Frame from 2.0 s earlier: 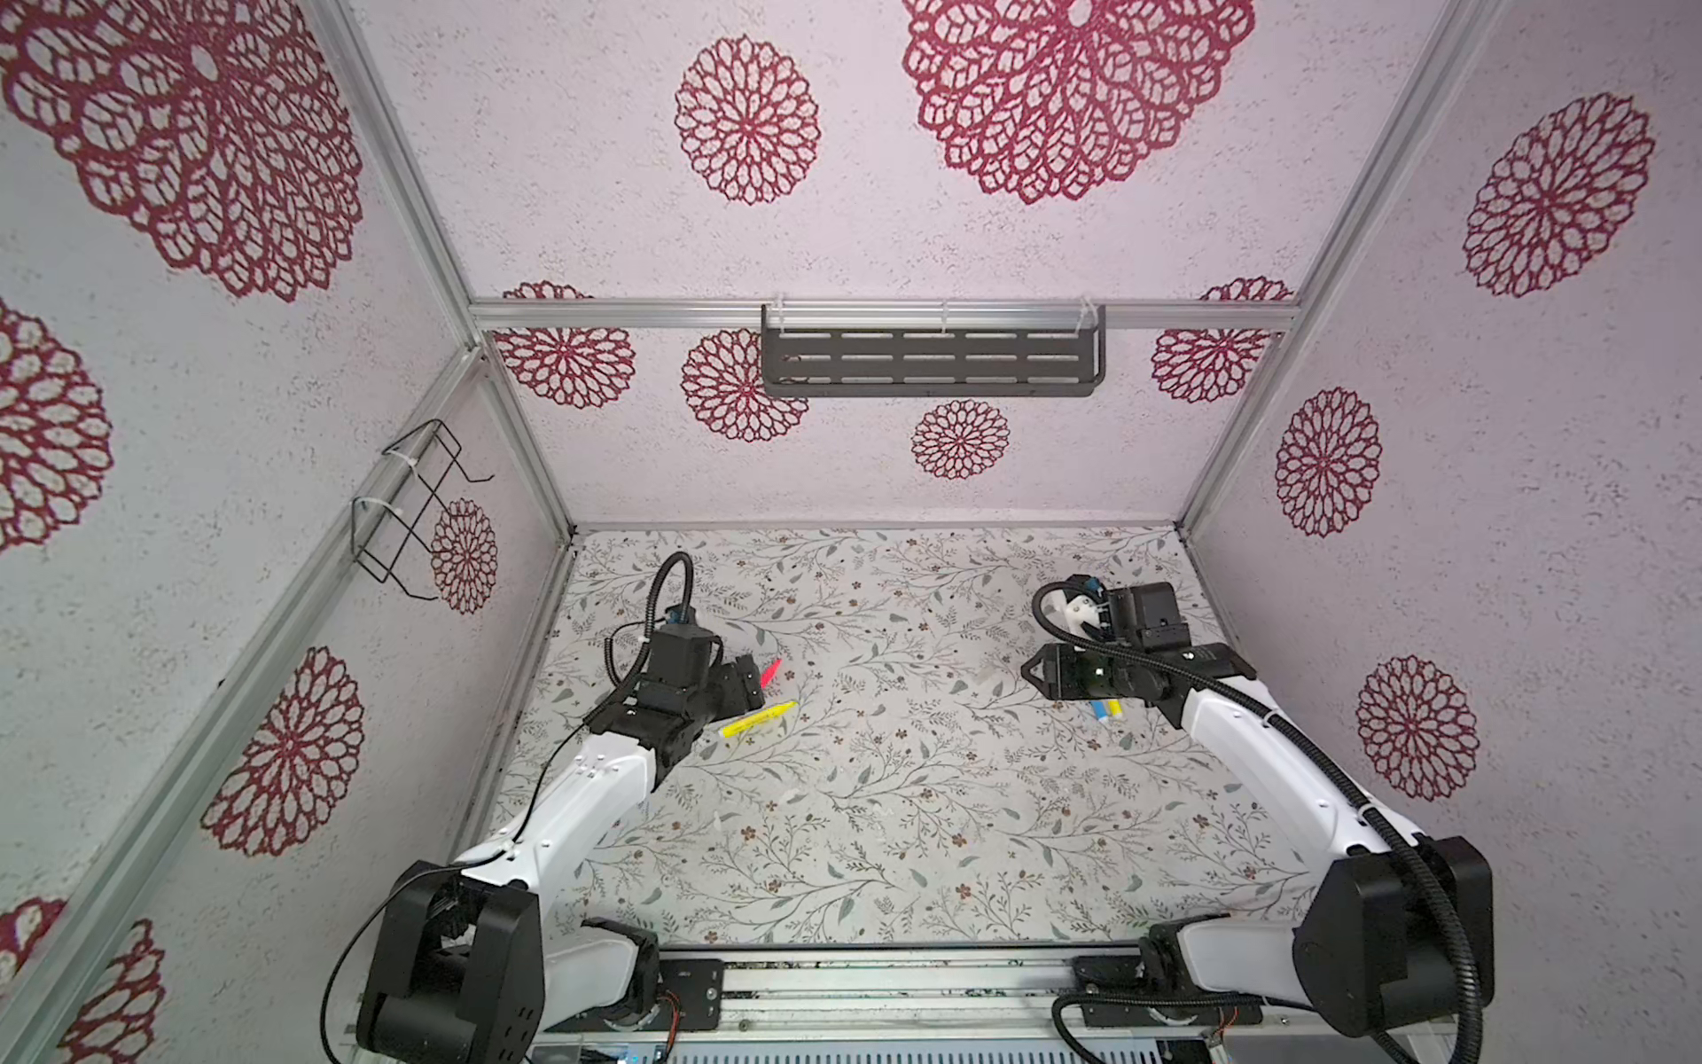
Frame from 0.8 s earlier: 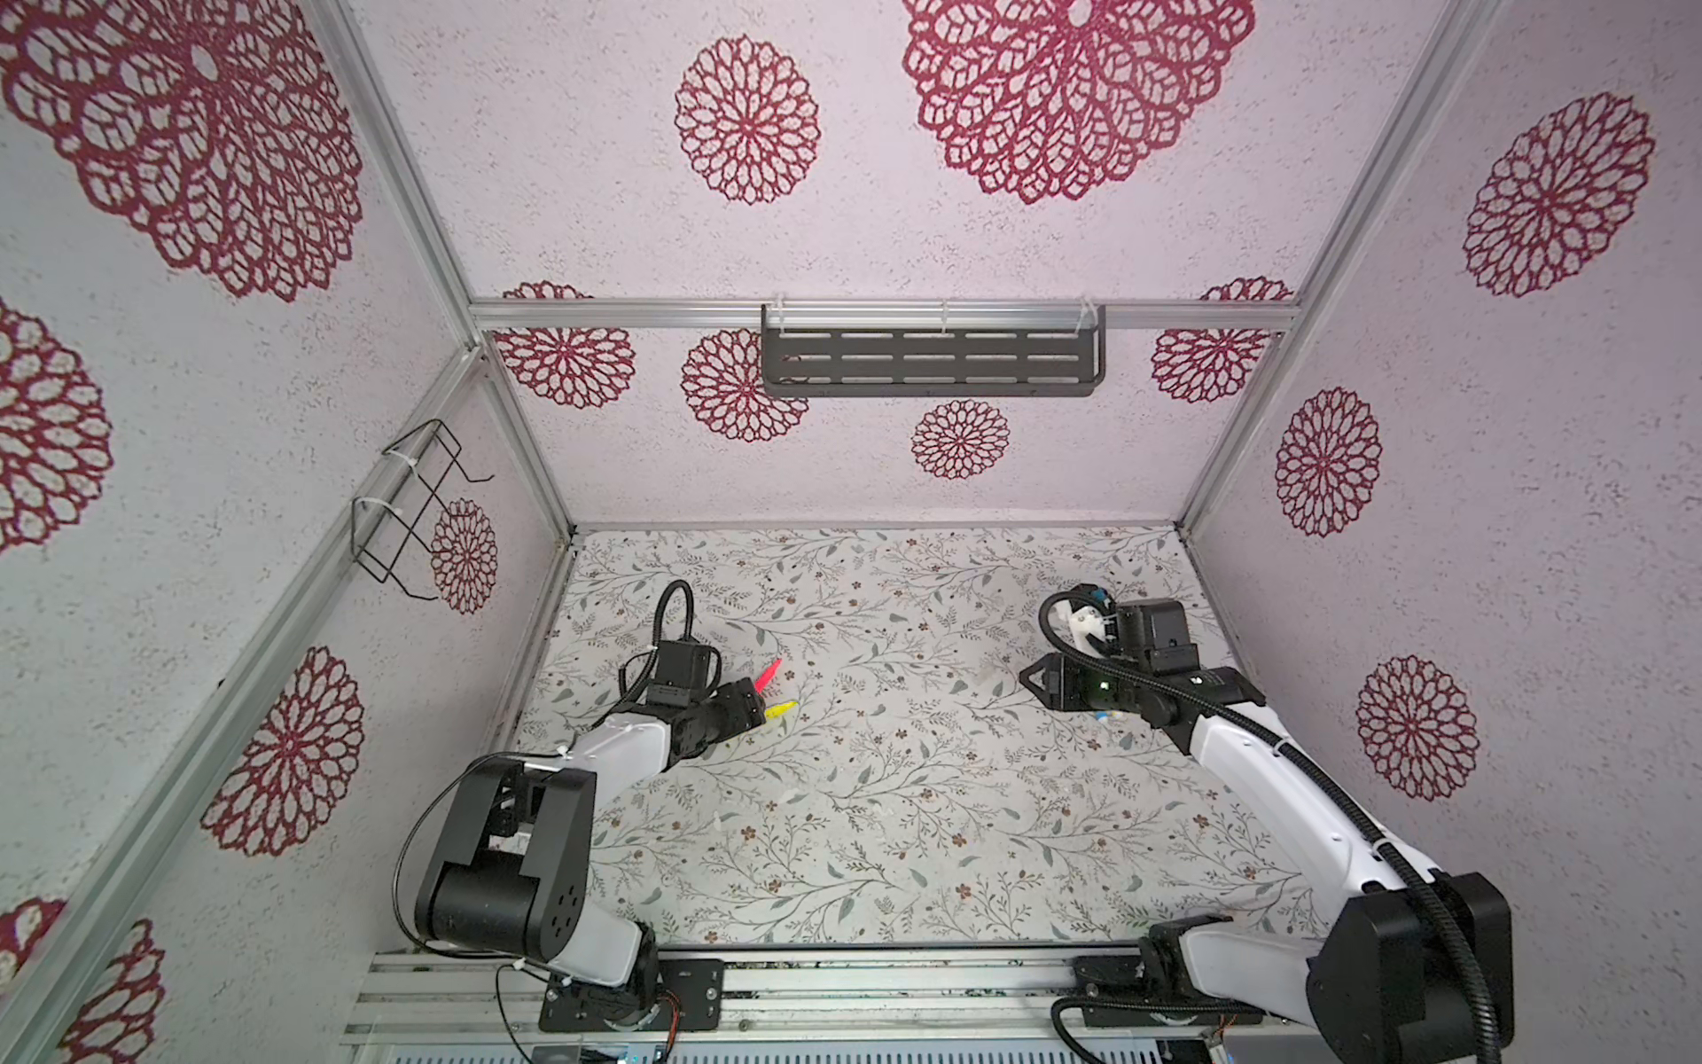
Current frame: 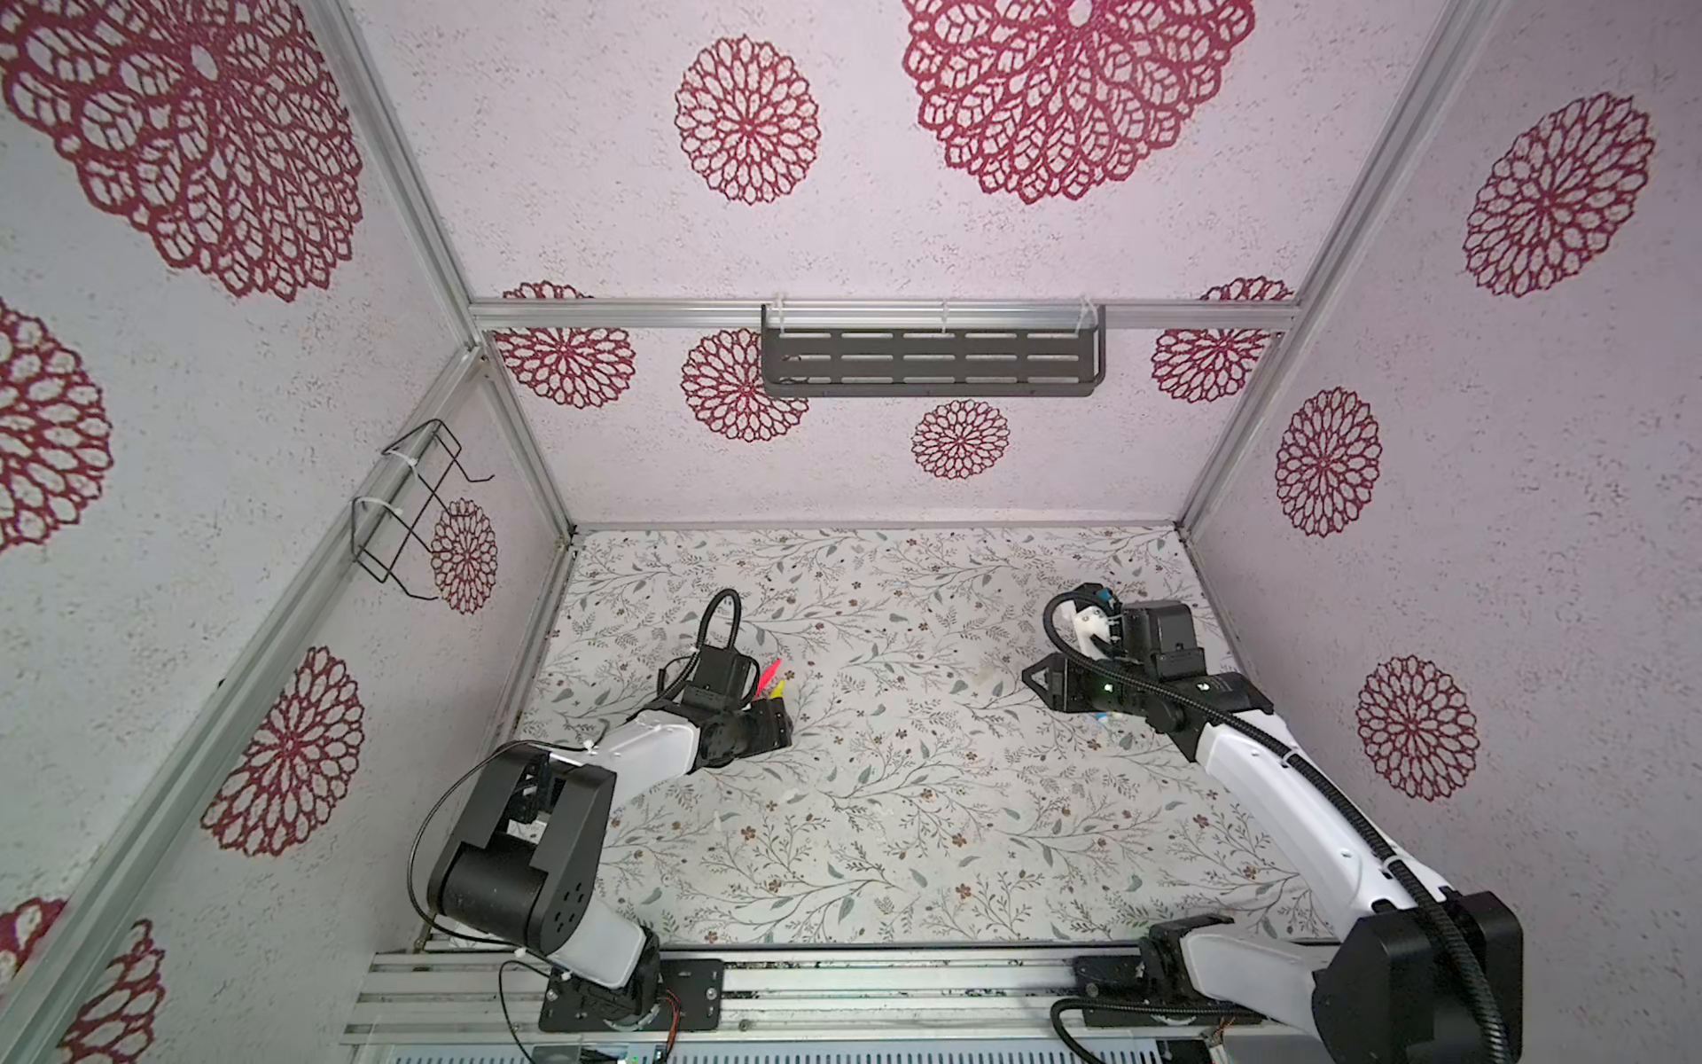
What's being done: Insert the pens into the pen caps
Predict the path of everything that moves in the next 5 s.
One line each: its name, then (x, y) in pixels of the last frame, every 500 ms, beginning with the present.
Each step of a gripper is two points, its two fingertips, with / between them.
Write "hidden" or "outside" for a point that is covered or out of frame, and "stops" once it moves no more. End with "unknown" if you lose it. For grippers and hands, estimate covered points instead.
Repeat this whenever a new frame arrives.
yellow highlighter pen: (771, 708) (771, 706) hidden (784, 710) (807, 698) (843, 676) (873, 675) (886, 682) stops
robot's left gripper: (746, 740)/(791, 727) (749, 723)/(787, 716) (757, 731)/(785, 728) (775, 730)/(785, 730) (792, 725)/(802, 726) (836, 699)/(844, 702) (867, 698)/(875, 702) (879, 702)/(888, 707) (882, 709)/(891, 714) (881, 707)/(901, 719) (891, 715)/(907, 726)
robot's right gripper: (1024, 676)/(1045, 676) (1025, 678)/(1047, 678) (1028, 676)/(1050, 676) (1031, 675)/(1054, 675) (1023, 674)/(1044, 673) (953, 693)/(970, 685) (907, 683)/(922, 673) (882, 681)/(896, 671) (874, 686)/(886, 676) stops

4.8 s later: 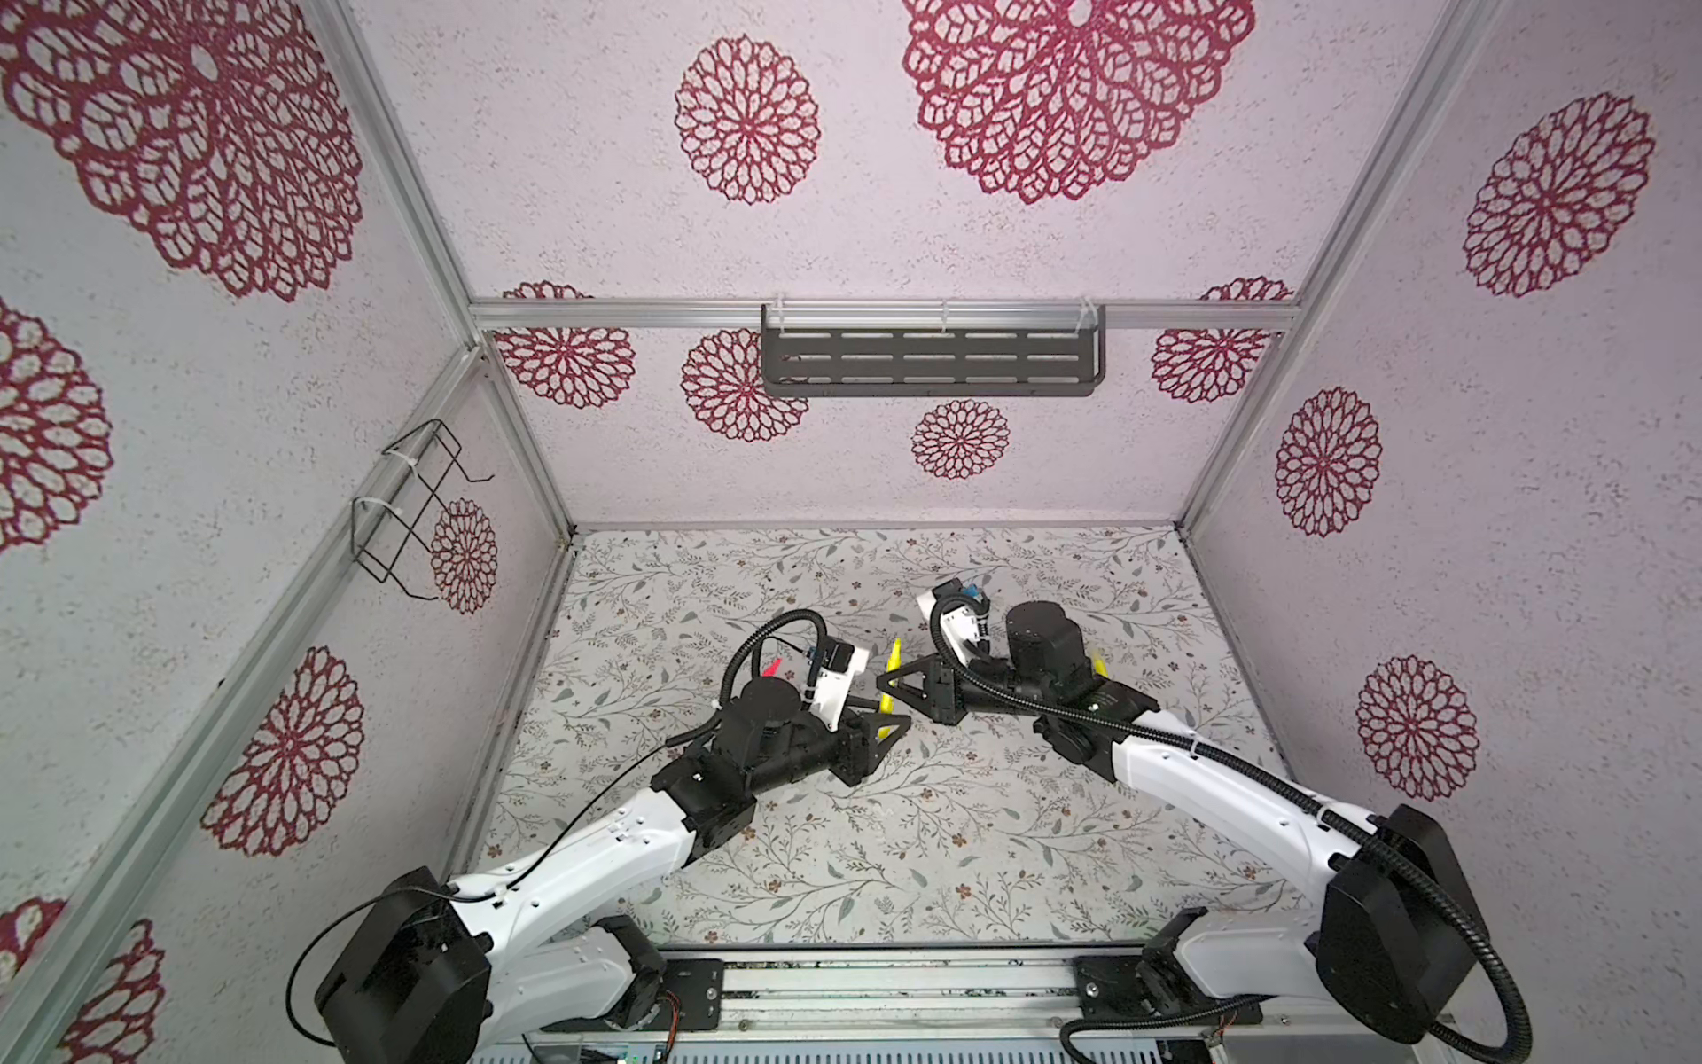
yellow highlighter pen: (891, 686) (888, 686) (888, 685) (886, 683) (851, 678) (827, 678) (821, 683) (811, 686) stops
robot's left gripper: (890, 711)/(910, 725) (895, 712)/(911, 723) (892, 713)/(908, 723) (894, 716)/(902, 721) (848, 705)/(857, 707) (830, 709)/(840, 711) (826, 710)/(836, 712) (817, 715)/(827, 717) stops
robot's right gripper: (878, 682)/(882, 679) (875, 686)/(879, 683) (879, 681)/(884, 678) (879, 680)/(885, 676) (893, 672)/(914, 661) (971, 633)/(1001, 641) (987, 630)/(1014, 642) (983, 636)/(1004, 650) (983, 659)/(1001, 671) stops

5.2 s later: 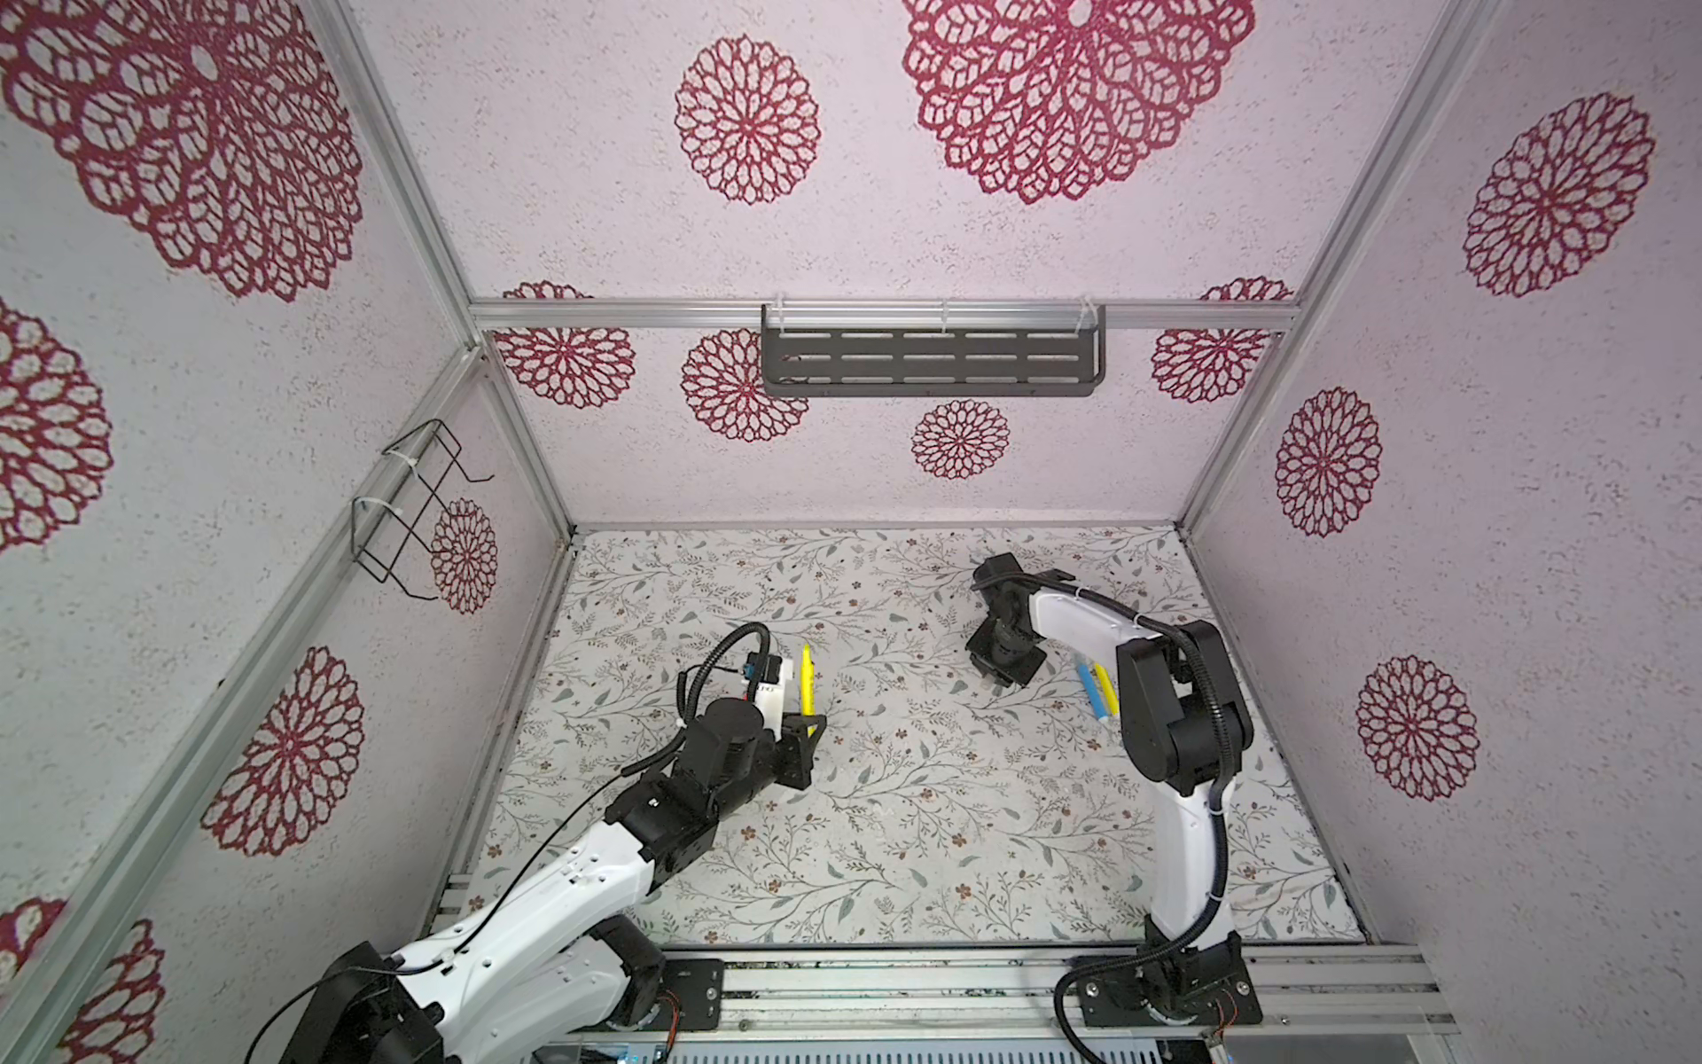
yellow highlighter pen: (806, 689) (806, 689) (819, 691) (846, 694) (876, 697) (907, 700) (907, 700) (904, 697) (904, 697) (899, 702) (899, 710)
clear pen cap: (1005, 681) (1003, 683) (970, 642) (953, 628) (940, 621) (928, 614) (920, 622) (915, 630) (912, 633) (907, 652) (907, 662)
robot's left gripper: (812, 719)/(822, 721) (811, 718)/(821, 720) (820, 721)/(830, 723) (862, 739)/(871, 742) (904, 736)/(912, 741) stops
robot's right gripper: (988, 670)/(1000, 679) (989, 673)/(997, 678) (973, 643)/(980, 647) (961, 603)/(966, 606) (950, 595)/(954, 595) (930, 610)/(934, 609) (920, 617)/(924, 617) (916, 623)/(920, 623) (912, 626)/(916, 625) (906, 642)/(910, 641) (907, 654)/(910, 652)

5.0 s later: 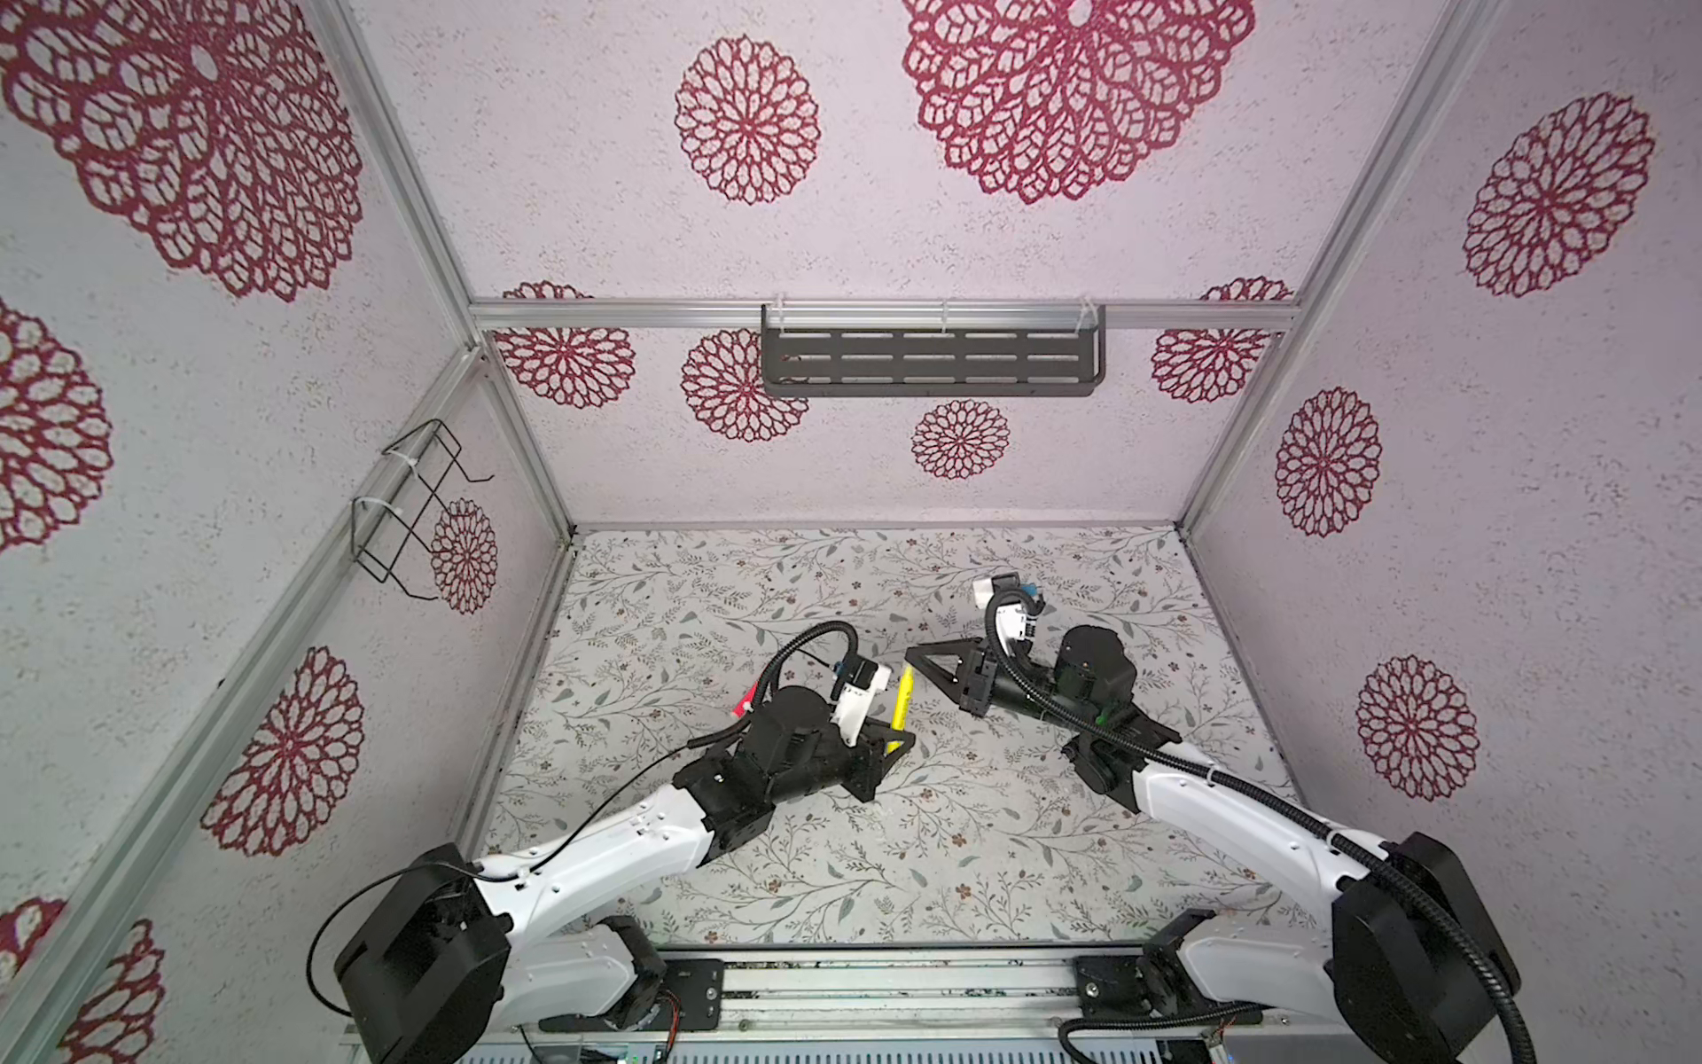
robot's right gripper: (907, 654)/(910, 652) (908, 663)/(910, 659) (909, 681)/(911, 671) (922, 711)/(931, 680) (941, 645)/(987, 616) (907, 617)/(936, 597) (886, 630)/(901, 616) (885, 628)/(891, 622) (887, 635)/(893, 628) (885, 641)/(891, 634) (876, 645)/(882, 638)

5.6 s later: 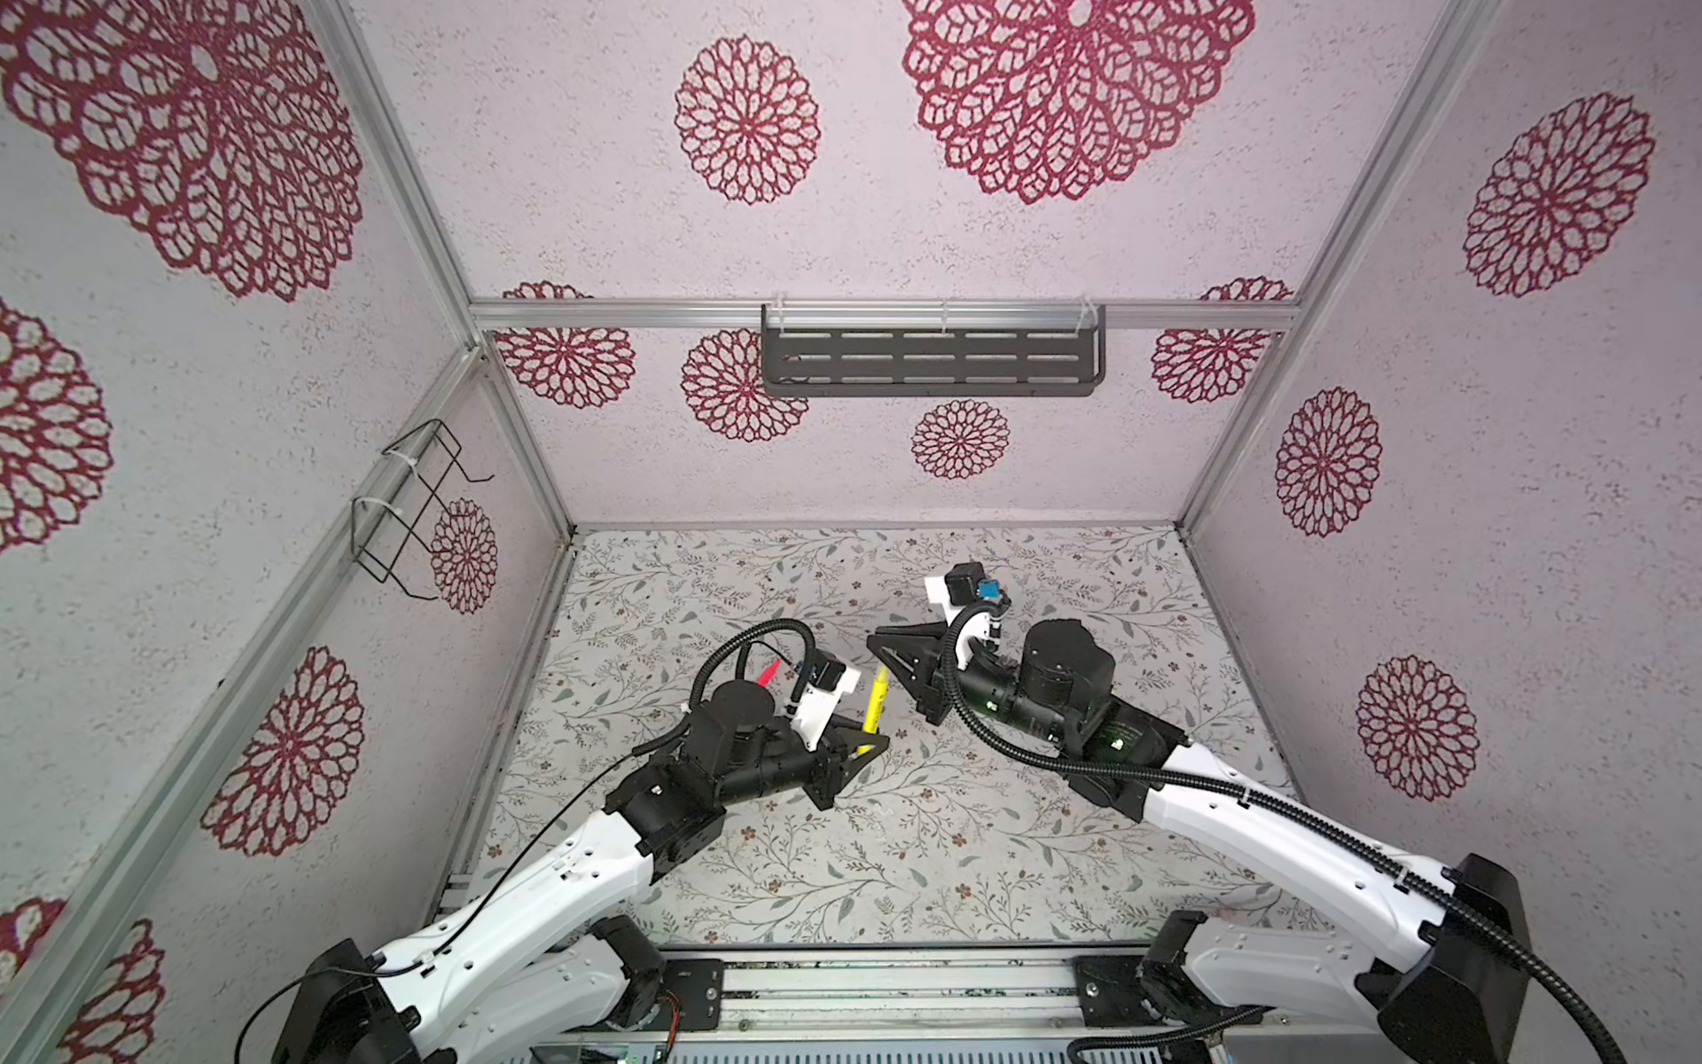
yellow highlighter pen: (872, 710) (864, 716) (835, 662) (824, 670) (847, 684) (861, 688) (867, 689) (871, 687) (872, 684) (888, 670) (952, 652)
clear pen cap: (883, 668) (875, 670) (832, 617) (819, 625) (843, 636) (861, 640) (867, 641) (871, 639) (875, 638) (891, 628) (957, 609)
robot's left gripper: (876, 728)/(884, 736) (867, 734)/(875, 741) (850, 685)/(859, 691) (839, 694)/(848, 700) (861, 710)/(870, 716) (875, 711)/(884, 718) (880, 711)/(888, 717) (882, 710)/(890, 716) (883, 711)/(892, 718) (870, 695)/(901, 717) (859, 687)/(893, 708)
robot's right gripper: (867, 649)/(873, 642) (859, 655)/(865, 649) (853, 723)/(887, 683) (879, 703)/(910, 663) (861, 700)/(881, 676) (859, 697)/(873, 680) (861, 692)/(871, 680) (860, 688)/(869, 677) (862, 685)/(868, 678) (879, 670)/(885, 664) (943, 642)/(952, 639)

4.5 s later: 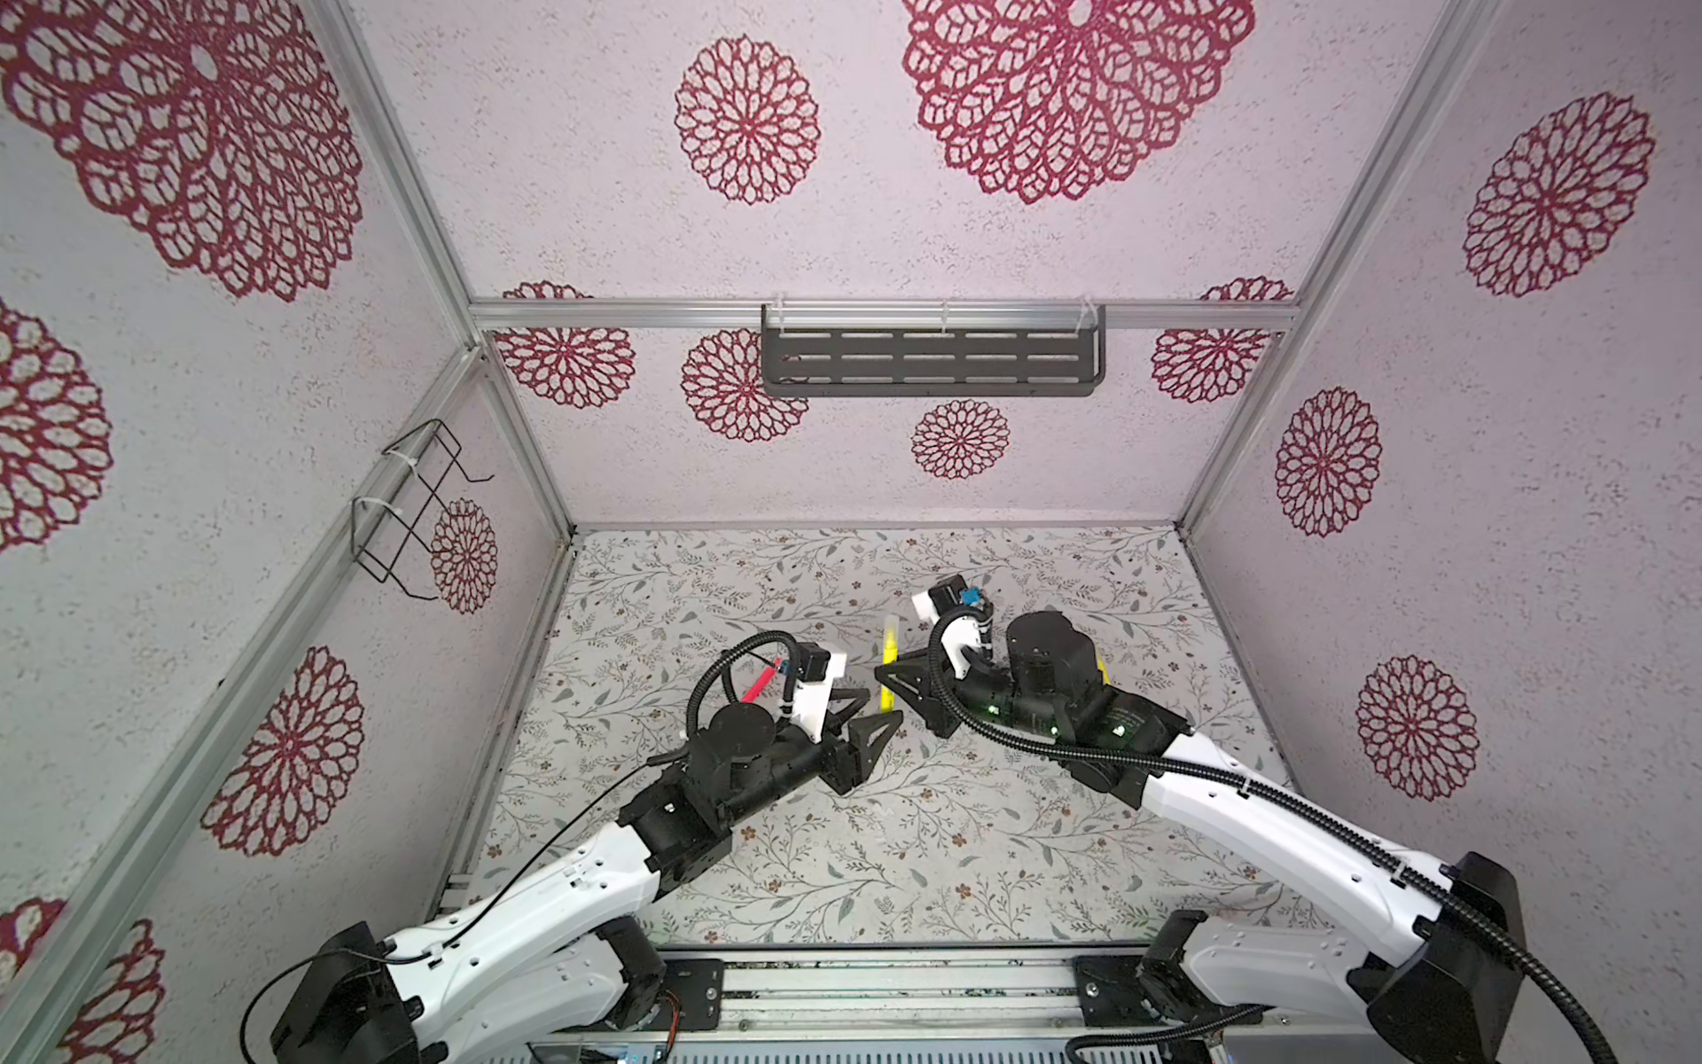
yellow highlighter pen: (888, 670) (952, 652) (1018, 657) (1048, 678) (1064, 700) (1068, 700) (1074, 701) stops
clear pen cap: (891, 628) (957, 609) (1026, 614) hidden hidden hidden hidden hidden hidden hidden hidden
robot's left gripper: (870, 695)/(901, 717) (859, 687)/(893, 708) (853, 688)/(888, 707) (849, 688)/(885, 706) (845, 687)/(881, 705) (839, 684)/(875, 702) (837, 684)/(873, 702) (831, 687)/(867, 705) (807, 685)/(846, 696) (730, 692)/(767, 686) (726, 692)/(758, 683)
robot's right gripper: (879, 670)/(885, 664) (943, 642)/(952, 639) (1012, 646)/(1023, 645) (1045, 666)/(1056, 666) (1059, 688)/(1070, 686) (1063, 683)/(1073, 681) (1068, 690)/(1079, 687) (1064, 682)/(1101, 672) (1055, 664)/(1094, 658) (1028, 663)/(1065, 660) (1022, 672)/(1059, 670)

